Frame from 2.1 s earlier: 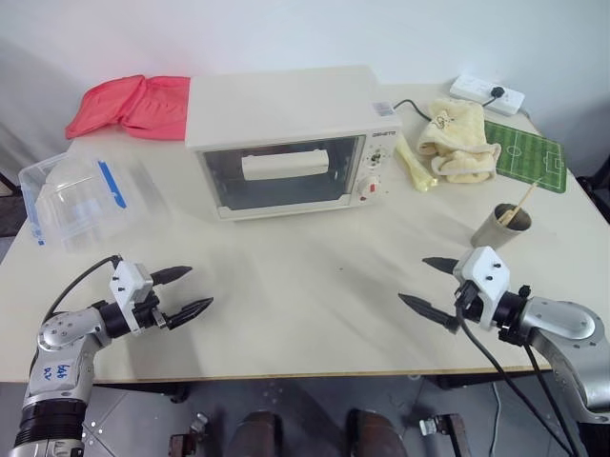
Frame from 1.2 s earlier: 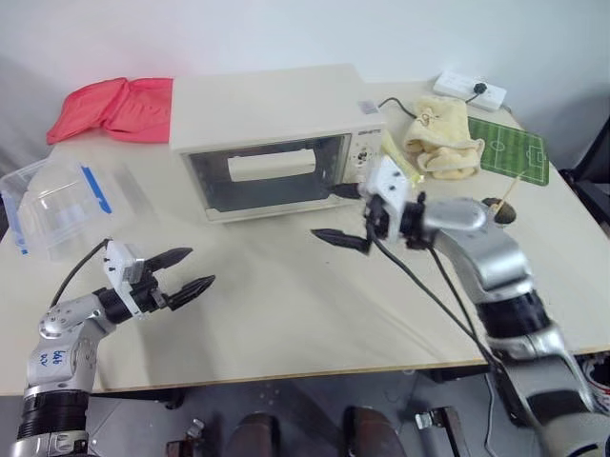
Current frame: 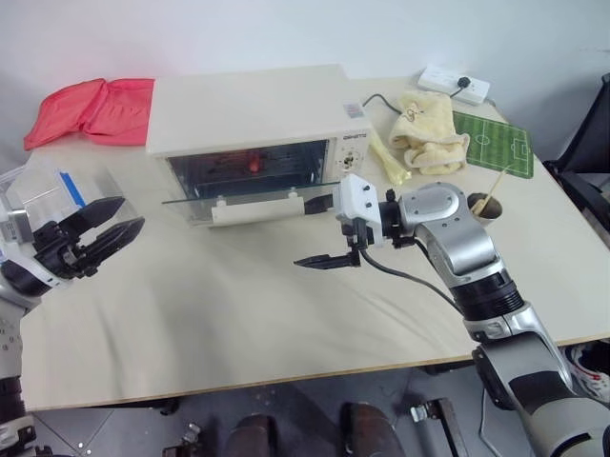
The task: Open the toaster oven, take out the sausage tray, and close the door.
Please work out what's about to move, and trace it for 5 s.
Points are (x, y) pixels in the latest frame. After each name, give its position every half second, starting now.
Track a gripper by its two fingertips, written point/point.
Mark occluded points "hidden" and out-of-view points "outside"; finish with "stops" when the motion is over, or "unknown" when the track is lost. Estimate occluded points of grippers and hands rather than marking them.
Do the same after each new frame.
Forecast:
glass oven door with white handle: (257, 206) (257, 208) (266, 214) (271, 238) (272, 253) (268, 254) (262, 256) stops
metal baking tray: (250, 160) (251, 160) (258, 160) (263, 159) (263, 159) (256, 160) (248, 161) (247, 162) (245, 173) (246, 187) (248, 202)
red sausage: (254, 156) (255, 157) (262, 156) (266, 156) (266, 156) (259, 156) (251, 157) (250, 158) (249, 171) (251, 186) (254, 199)
red sausage: (221, 155) (221, 155) (230, 154) (235, 153) (235, 153) (227, 154) (218, 155) (216, 155) (214, 166) (213, 182) (215, 196)
left gripper: (125, 199)/(145, 219) (168, 176)/(171, 180) (194, 199)/(198, 204) (214, 231)/(216, 235) (223, 254)/(225, 258) (198, 226)/(205, 232) (163, 226)/(193, 247) (172, 227)/(203, 248) (181, 215)/(211, 239) (173, 212)/(203, 232) (161, 218)/(187, 229)
right gripper: (293, 208)/(294, 263) (294, 216)/(292, 269) (321, 239)/(320, 284) (361, 264)/(365, 310) (313, 197)/(307, 242) (275, 169)/(274, 192) (271, 169)/(271, 180) (267, 171)/(267, 177) (266, 187)/(266, 192) (268, 204)/(268, 209) (272, 219)/(273, 223)

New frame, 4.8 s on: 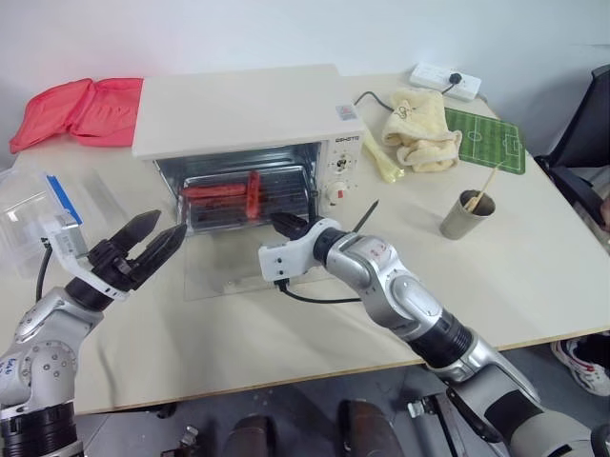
glass oven door with white handle: (256, 259) (259, 257) (268, 254) (273, 253) stops
metal baking tray: (247, 197) (252, 210) (258, 208) (255, 224) (254, 232) (256, 242) (260, 255) (271, 273) (254, 281) (225, 287) (160, 302)
red sausage: (253, 195) (258, 207) (265, 205) (260, 217) (259, 225) (261, 234) (264, 247) (279, 268) (260, 274) (234, 276) (173, 287)
red sausage: (213, 191) (217, 204) (222, 215) (217, 233) (215, 235) (219, 248) (223, 261) (238, 277) (217, 287) (191, 299) (131, 319)
left gripper: (160, 210)/(187, 225) (162, 234)/(186, 239) (167, 243)/(185, 241) (194, 255)/(197, 265) (201, 244)/(199, 261) (210, 251)/(209, 257) (212, 263)/(211, 269) (226, 279)/(225, 284) (206, 289)/(206, 294) (178, 305)/(180, 309) (119, 328)/(123, 332)
right gripper: (270, 215)/(271, 220) (276, 226)/(277, 230) (283, 229)/(284, 234) (283, 242)/(284, 246) (283, 248)/(284, 251) (285, 256)/(286, 260) (287, 270)/(288, 274) (284, 270)/(291, 309) (333, 240)/(339, 290) (365, 266)/(365, 268) (338, 276)/(339, 279)

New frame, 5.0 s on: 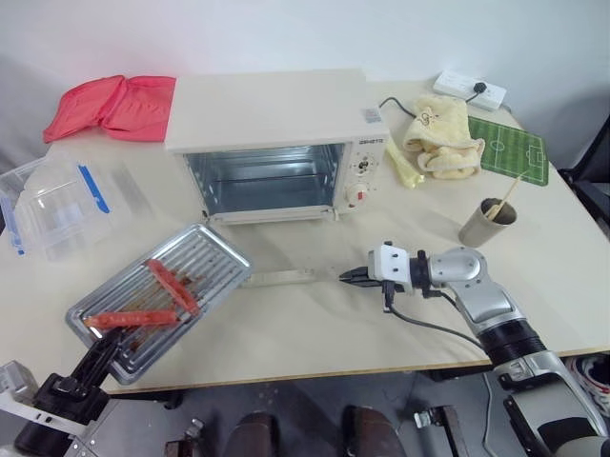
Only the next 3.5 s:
glass oven door with white handle: (275, 253) (271, 224) (267, 194) (264, 181) (267, 180) (274, 179) stops
metal baking tray: (160, 302) (149, 302) (139, 302) (179, 300) (249, 286) (290, 279) (298, 280) (301, 282)
red sausage: (173, 287) (181, 271) (189, 256) (234, 258) (307, 268) (349, 275) (358, 278) (362, 281)
red sausage: (131, 319) (122, 319) (113, 320) (149, 314) (213, 293) (258, 278) (277, 270) (291, 264)
left gripper: (119, 328)/(123, 332) (111, 330)/(115, 333) (102, 331)/(107, 335) (136, 323)/(140, 328) (201, 295)/(202, 300) (244, 276)/(242, 284) (256, 265)/(250, 283) (261, 256)/(254, 283)
right gripper: (338, 276)/(339, 279) (331, 236)/(332, 239) (323, 195)/(324, 199) (321, 168)/(322, 171) (348, 236)/(349, 239) (377, 255)/(376, 266) (403, 241)/(397, 270) (421, 228)/(412, 270)

